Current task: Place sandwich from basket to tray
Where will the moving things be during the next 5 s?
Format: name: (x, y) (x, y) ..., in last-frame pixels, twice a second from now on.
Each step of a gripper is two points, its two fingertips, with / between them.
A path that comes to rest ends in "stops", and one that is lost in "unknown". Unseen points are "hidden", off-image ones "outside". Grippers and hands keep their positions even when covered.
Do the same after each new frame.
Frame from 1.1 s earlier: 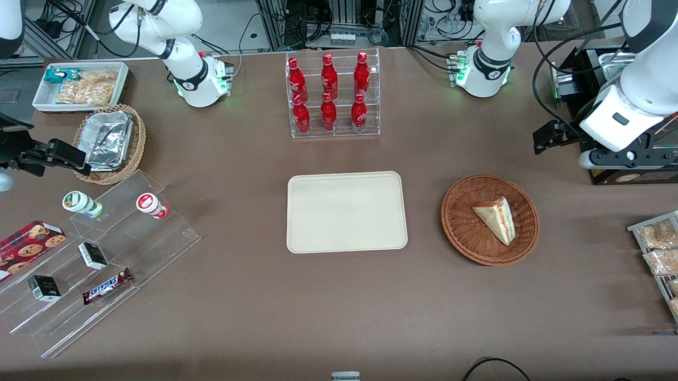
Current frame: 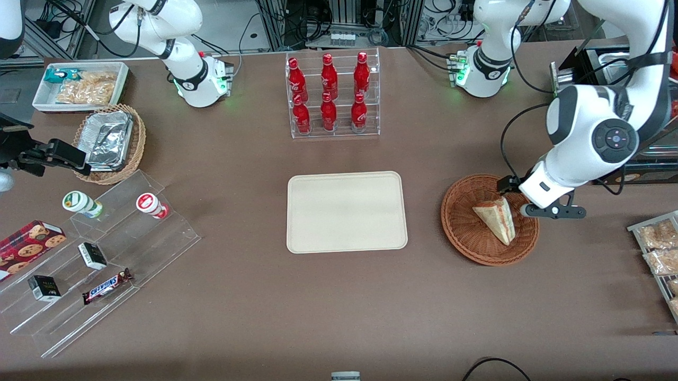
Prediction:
triangular sandwich: (496, 219) (496, 219) (496, 219) (496, 219) (496, 220) (472, 222) (415, 222) (363, 220) (348, 217) stops
gripper: (503, 193)/(537, 194) (501, 204)/(530, 198) (497, 216)/(517, 200) (491, 219)/(509, 202) (492, 217)/(501, 209) (477, 216)/(482, 213) (407, 208)/(412, 208) (356, 201)/(361, 200) (344, 201)/(349, 200) (333, 205)/(357, 201) (369, 209)/(400, 200)

